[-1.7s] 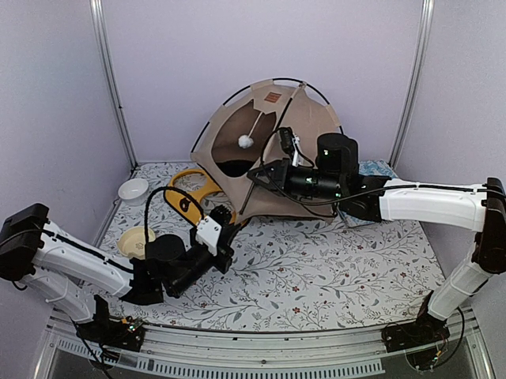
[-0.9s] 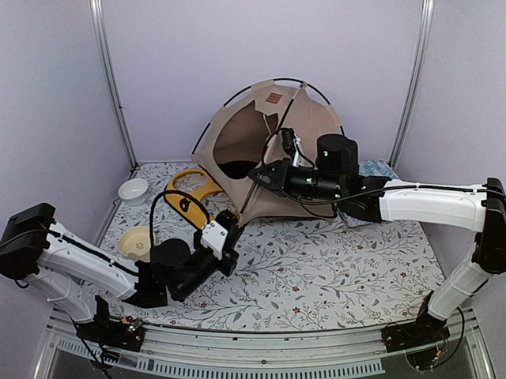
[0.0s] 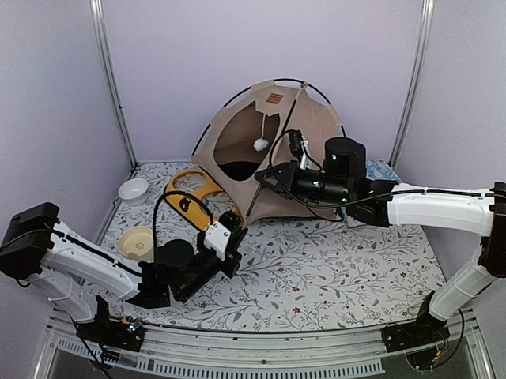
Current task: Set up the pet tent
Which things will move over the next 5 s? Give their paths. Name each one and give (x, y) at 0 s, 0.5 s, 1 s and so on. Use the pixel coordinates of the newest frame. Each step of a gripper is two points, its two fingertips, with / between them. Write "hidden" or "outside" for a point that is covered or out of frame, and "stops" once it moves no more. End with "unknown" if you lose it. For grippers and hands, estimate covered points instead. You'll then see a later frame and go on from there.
beige pet tent: (269, 152) (269, 152) (269, 152) (268, 152) (267, 152) (267, 153) (268, 163) (264, 177) (263, 178) (268, 176) (272, 141)
yellow double bowl holder: (214, 216) (214, 216) (214, 216) (214, 216) (214, 216) (214, 216) (213, 216) (212, 205) (212, 205) (212, 205) (213, 210)
robot's left gripper: (247, 232)/(247, 232) (247, 233)/(248, 233) (246, 233)/(246, 233) (246, 233)/(246, 233) (244, 232)/(244, 233) (242, 232)/(242, 232) (235, 219)/(251, 234) (187, 134)/(208, 138) (190, 125)/(205, 130) (213, 133)/(215, 135) (194, 114)/(194, 114)
robot's right gripper: (259, 174)/(259, 174) (260, 175)/(261, 175) (259, 176)/(259, 177) (257, 175)/(257, 176) (256, 176)/(256, 176) (254, 179)/(254, 179) (252, 194)/(256, 195) (285, 181)/(306, 183) (309, 177)/(331, 181) (324, 176)/(348, 179) (351, 179)/(375, 189)

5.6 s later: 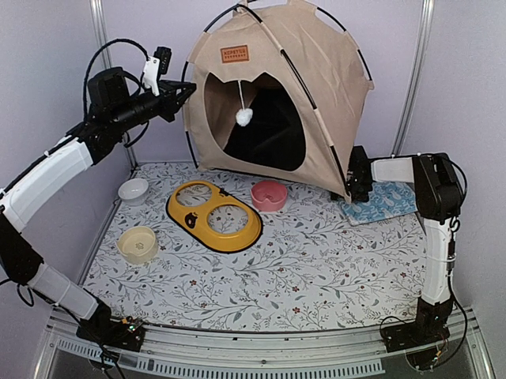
beige pet tent: (277, 96) (276, 90) (275, 83) (291, 85) (325, 95) (344, 109) (348, 134) (347, 161) (347, 186) stops
blue snowman-patterned mat: (375, 192) (373, 195) (371, 198) (375, 194) (433, 142) (442, 135) (420, 168) (397, 208) (376, 245) stops
robot's left gripper: (193, 85)/(193, 86) (189, 77)/(190, 77) (179, 71)/(179, 71) (204, 86)/(205, 86) (254, 100)/(255, 100) (276, 96)/(276, 96) (324, 156)/(324, 156) (333, 176)/(334, 176) (322, 186)/(322, 186) stops
robot's right gripper: (333, 197)/(355, 198) (332, 203)/(344, 202) (313, 219)/(313, 219) (367, 162)/(367, 162) (450, 116)/(450, 116) (459, 89)/(459, 89) (356, 148)/(356, 148) (331, 230)/(331, 230) (314, 216)/(328, 220) (373, 186)/(397, 202) (443, 191)/(461, 217)

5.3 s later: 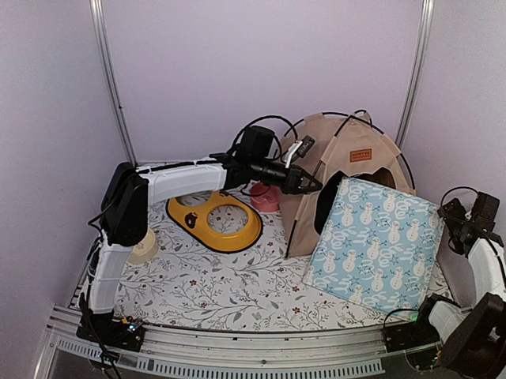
blue snowman-patterned mat: (375, 246) (367, 249) (357, 253) (351, 255) (359, 251) (352, 252) (349, 251) (348, 251) (347, 250) (348, 242) (349, 228)
robot's left gripper: (319, 187)/(319, 187) (319, 187)/(319, 187) (319, 187)/(319, 187) (322, 193)/(322, 194) (320, 197)/(320, 197) (320, 193)/(320, 193) (310, 189)/(317, 193) (272, 164)/(288, 172) (299, 243)/(310, 250) (316, 247)/(317, 247) (310, 223)/(310, 223)
robot's right gripper: (441, 206)/(454, 232) (428, 202)/(435, 225) (412, 211)/(413, 213) (357, 207)/(357, 208) (353, 199)/(365, 204) (363, 207)/(382, 211) (371, 211)/(372, 211) (367, 215)/(368, 215) (362, 210)/(364, 210) (339, 204)/(354, 206) (345, 192)/(374, 196)

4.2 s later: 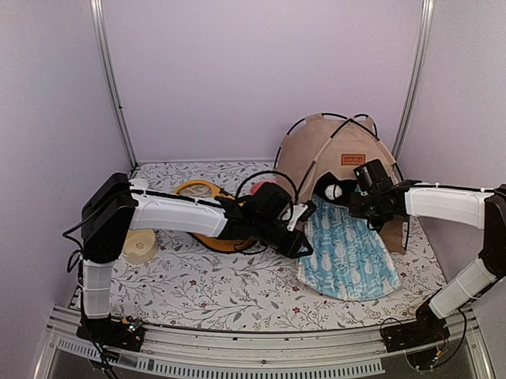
beige pet tent: (342, 186) (350, 183) (355, 183) (351, 188) (339, 176) (338, 170) (339, 169) (339, 166) stops
blue snowman-patterned mat: (347, 250) (348, 237) (347, 228) (340, 232) (336, 215) (337, 211) (339, 205) (342, 196) (343, 189) (342, 183) (338, 183)
robot's left gripper: (309, 251)/(312, 252) (315, 236)/(316, 236) (307, 217)/(308, 217) (305, 223)/(306, 223) (291, 216)/(291, 216) (293, 212)/(294, 212) (301, 208)/(301, 208) (314, 197)/(315, 197) (317, 193)/(328, 191) (297, 211)/(312, 213) (279, 176)/(298, 180)
robot's right gripper: (356, 208)/(359, 208) (334, 200)/(355, 203) (356, 191)/(387, 197) (330, 221)/(357, 221) (319, 239)/(350, 234) (371, 223)/(399, 233) (372, 243)/(385, 251) (369, 215)/(369, 215) (368, 198)/(369, 199) (371, 179)/(371, 179) (353, 178)/(353, 178)

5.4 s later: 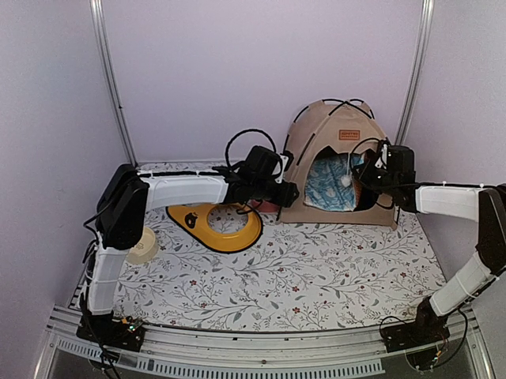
beige pet tent: (338, 164) (338, 164) (340, 165) (341, 167) (342, 168) (342, 170) (348, 167) (349, 166) (352, 165) (355, 163) (357, 162)
blue snowman-patterned mat: (336, 183) (337, 183) (341, 186) (345, 190) (345, 192) (345, 194) (352, 189) (353, 188) (356, 187) (358, 186) (361, 185)
robot's left gripper: (280, 188)/(296, 193) (290, 186)/(291, 186) (294, 192)/(294, 192) (296, 195)/(296, 195) (298, 198)/(299, 198) (300, 200)/(301, 201) (318, 194)/(319, 194) (303, 186)/(319, 192) (233, 175)/(253, 177) (185, 190)/(205, 186) (191, 200)/(209, 198)
robot's right gripper: (353, 169)/(353, 169) (354, 163)/(355, 163) (353, 175)/(369, 182) (363, 177)/(379, 181) (365, 210)/(373, 213) (359, 201)/(371, 206) (361, 198)/(381, 205) (340, 191)/(364, 197) (298, 204)/(315, 200) (297, 177)/(315, 176) (271, 188)/(291, 185)

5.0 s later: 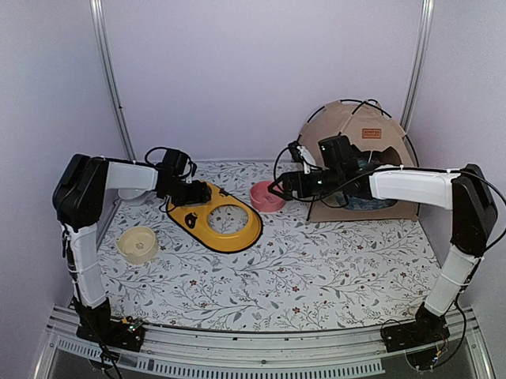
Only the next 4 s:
yellow double bowl holder: (214, 216) (212, 236) (217, 248) (218, 250) (218, 250) (218, 250) (219, 248) (227, 241) (234, 234)
pink pet bowl: (268, 196) (268, 196) (268, 196) (271, 198) (263, 195) (250, 219) (241, 247) (248, 238) (256, 229)
cream pet bowl: (138, 245) (138, 245) (138, 245) (138, 245) (137, 245) (134, 241) (136, 235) (167, 225) (199, 215)
robot's left gripper: (191, 201)/(209, 198) (201, 224)/(216, 221) (187, 212)/(207, 205) (133, 233)/(152, 221) (141, 233)/(155, 226) (147, 228)/(148, 227) (151, 223)/(153, 223) (192, 218)/(194, 218) (222, 208)/(223, 209)
robot's right gripper: (270, 188)/(291, 185) (261, 190)/(284, 186) (254, 209)/(271, 199) (258, 205)/(259, 204) (249, 198)/(250, 197) (226, 250)/(227, 249) (226, 253)/(228, 252) (244, 238)/(246, 236) (241, 223)/(257, 208)

